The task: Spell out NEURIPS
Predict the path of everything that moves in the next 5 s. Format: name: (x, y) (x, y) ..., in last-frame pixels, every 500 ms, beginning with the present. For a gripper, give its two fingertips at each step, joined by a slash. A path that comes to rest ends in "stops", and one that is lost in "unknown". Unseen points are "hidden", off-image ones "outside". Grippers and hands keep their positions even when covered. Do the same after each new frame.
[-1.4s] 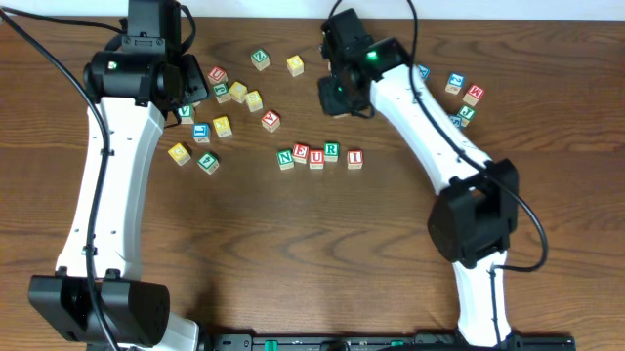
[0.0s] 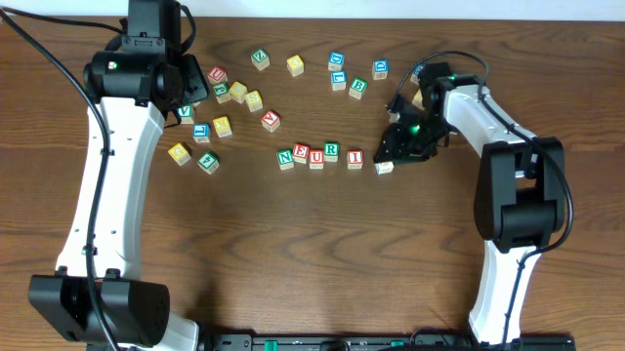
blue P block: (384, 165) (386, 164) (389, 163) (390, 163) (390, 163) (395, 162) (404, 161) (399, 161) (383, 161) (365, 161) (364, 161)
robot's right gripper: (377, 160)/(393, 161) (396, 148)/(403, 148) (400, 158)/(400, 158) (397, 156)/(398, 156) (396, 156)/(396, 156) (414, 161)/(415, 161) (420, 162)/(420, 163) (412, 168)/(414, 168) (393, 161)/(396, 161) (374, 159)/(377, 159) (388, 105)/(398, 106)

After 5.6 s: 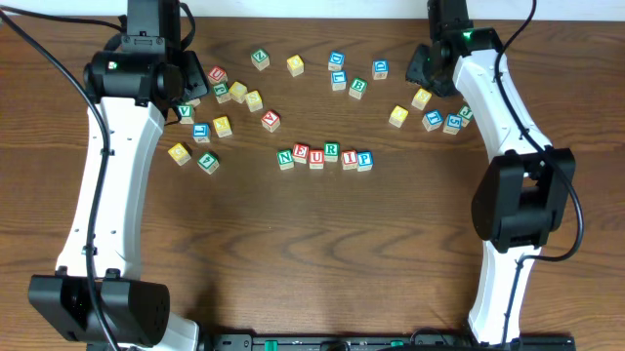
yellow S block: (421, 99) (421, 99) (421, 99) (422, 99) hidden (401, 120) (391, 141) (389, 155) stops
robot's right gripper: (416, 74)/(435, 81) (412, 89)/(430, 96) (415, 97)/(428, 102) (420, 99)/(428, 102) (421, 81)/(430, 83) (394, 120)/(403, 121) (382, 143)/(391, 143) (383, 157)/(393, 156) (377, 159)/(393, 159) (380, 152)/(393, 151) (402, 141)/(418, 141)

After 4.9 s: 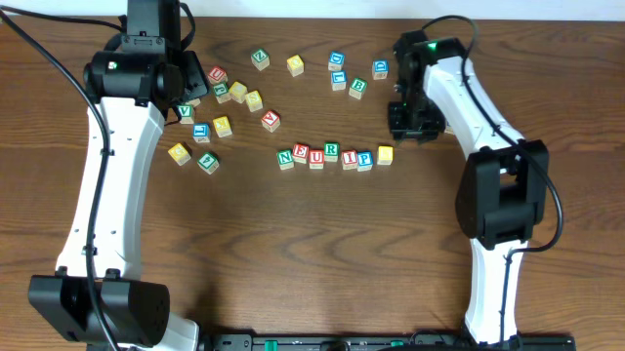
yellow S block: (385, 155) (384, 155) (381, 155) (377, 157) (374, 158) stops
robot's left gripper: (153, 90)/(189, 80) (153, 90)/(189, 80) (153, 90)/(189, 80) (153, 90)/(189, 80) (153, 90)/(189, 80) (154, 90)/(189, 80) (172, 95)/(201, 87) (178, 97)/(200, 91) (178, 97)/(200, 91) (179, 97)/(200, 91) (182, 107)/(204, 101)
robot's right gripper: (400, 141)/(417, 141) (399, 150)/(414, 150) (387, 148)/(402, 147) (385, 153)/(400, 151) (380, 155)/(394, 154) (376, 131)/(393, 131) (346, 103)/(354, 104) (321, 116)/(321, 116) (325, 133)/(325, 133) (325, 143)/(325, 143) (325, 146)/(325, 146)

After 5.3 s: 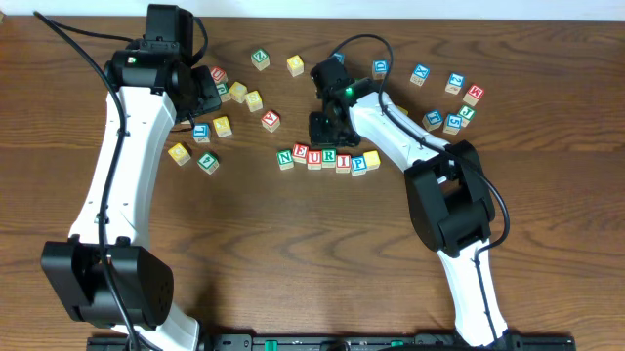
robot's left gripper: (182, 107)/(204, 101) (182, 107)/(204, 101) (182, 107)/(204, 101) (182, 107)/(204, 101) (182, 107)/(204, 101) (143, 108)/(164, 100) (110, 111)/(132, 99) (110, 113)/(133, 102) (113, 113)/(134, 102) (123, 112)/(145, 101) (160, 104)/(182, 96)
robot's right gripper: (321, 141)/(323, 141) (304, 128)/(307, 128) (300, 136)/(300, 136) (297, 143)/(297, 143) (296, 143)/(297, 143) (277, 134)/(279, 133) (255, 155)/(258, 154) (271, 152)/(273, 151) (279, 151)/(280, 151) (287, 145)/(288, 145) (329, 129)/(330, 129)

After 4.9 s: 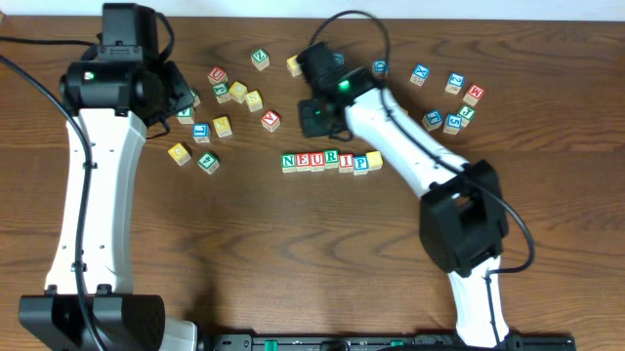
robot's left gripper: (153, 105)/(175, 96) (186, 105)/(208, 97) stops
robot's right gripper: (318, 125)/(320, 125) (333, 131)/(334, 131) (331, 142)/(331, 142) (330, 145)/(330, 145) (328, 147)/(328, 147) (334, 142)/(334, 142) (355, 148)/(355, 148) (348, 171)/(348, 171) stops

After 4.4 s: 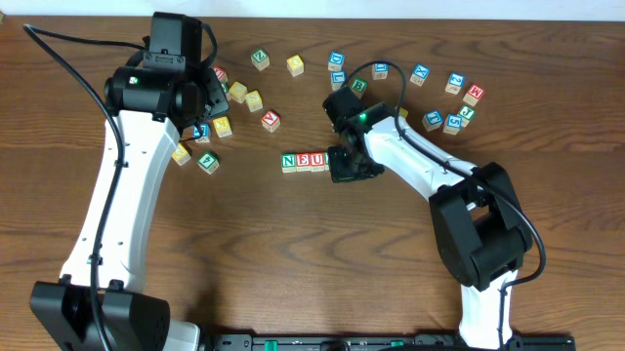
robot's right gripper: (347, 176)/(347, 176) (347, 172)/(347, 172) (352, 176)/(352, 176) (360, 177)/(360, 177) (361, 170)/(361, 170) (369, 162)/(369, 162) (386, 164)/(386, 164) (384, 170)/(384, 170) (382, 179)/(382, 179) stops

